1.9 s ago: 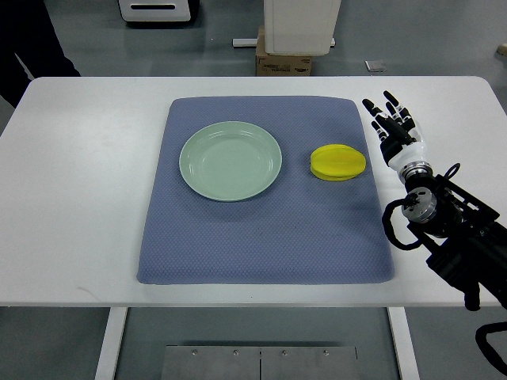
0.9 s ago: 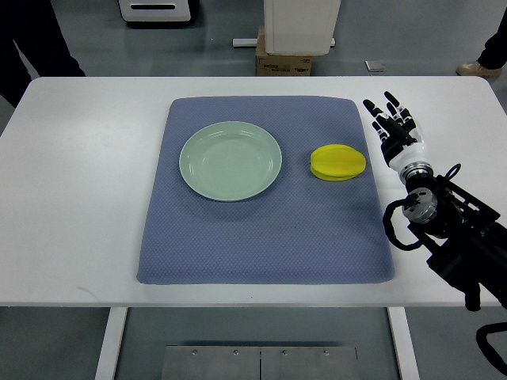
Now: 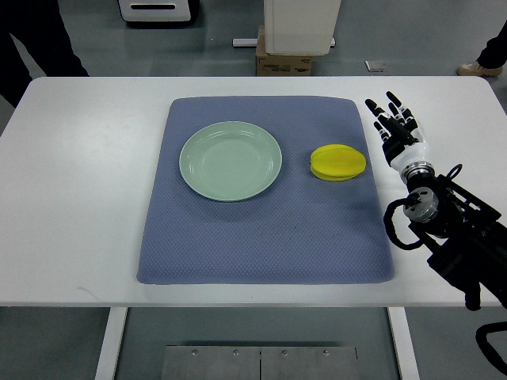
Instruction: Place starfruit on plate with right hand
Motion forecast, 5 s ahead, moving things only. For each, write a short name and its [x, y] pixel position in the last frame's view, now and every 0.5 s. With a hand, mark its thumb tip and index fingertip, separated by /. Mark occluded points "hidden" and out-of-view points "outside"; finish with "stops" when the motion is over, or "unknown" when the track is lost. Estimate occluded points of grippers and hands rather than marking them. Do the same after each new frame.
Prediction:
black and white robot hand: [367, 101]/[388, 93] [371, 103]/[393, 95] [377, 103]/[400, 94] [367, 94]/[390, 81] [352, 106]/[371, 83] [343, 133]/[355, 100] [333, 161]/[339, 118] [330, 177]/[331, 129] [331, 185]/[329, 138] stops

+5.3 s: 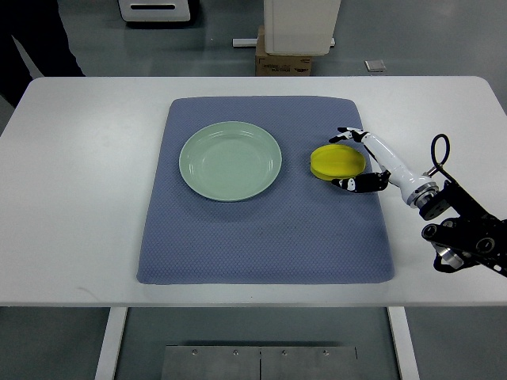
yellow starfruit: [337, 162] [338, 162] [337, 162] [338, 148] [340, 134] [338, 123] [317, 119] [278, 124] [255, 134] [249, 142] [250, 145]
black and white robot hand: [332, 182]/[330, 141] [332, 177]/[329, 141] [330, 173]/[327, 142] [331, 159]/[330, 128] [332, 145]/[333, 113] [330, 133]/[332, 101] [309, 130]/[311, 97] [271, 134]/[272, 102] [247, 144]/[248, 112] [241, 152]/[242, 120] [242, 155]/[243, 123]

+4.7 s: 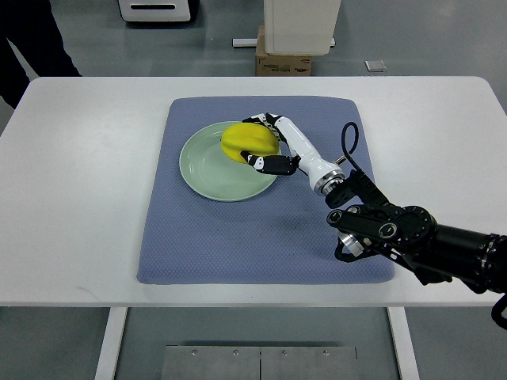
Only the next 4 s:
yellow starfruit: [250, 143] [251, 145] [252, 153] [249, 164] [246, 170] stops
black and white robot hand: [242, 154]/[242, 121] [243, 156]/[243, 124] [242, 159]/[243, 122] [238, 154]/[242, 109] [244, 142]/[254, 95] [263, 133]/[277, 86] [282, 125]/[299, 80] [323, 115]/[344, 85] [353, 107]/[376, 89]

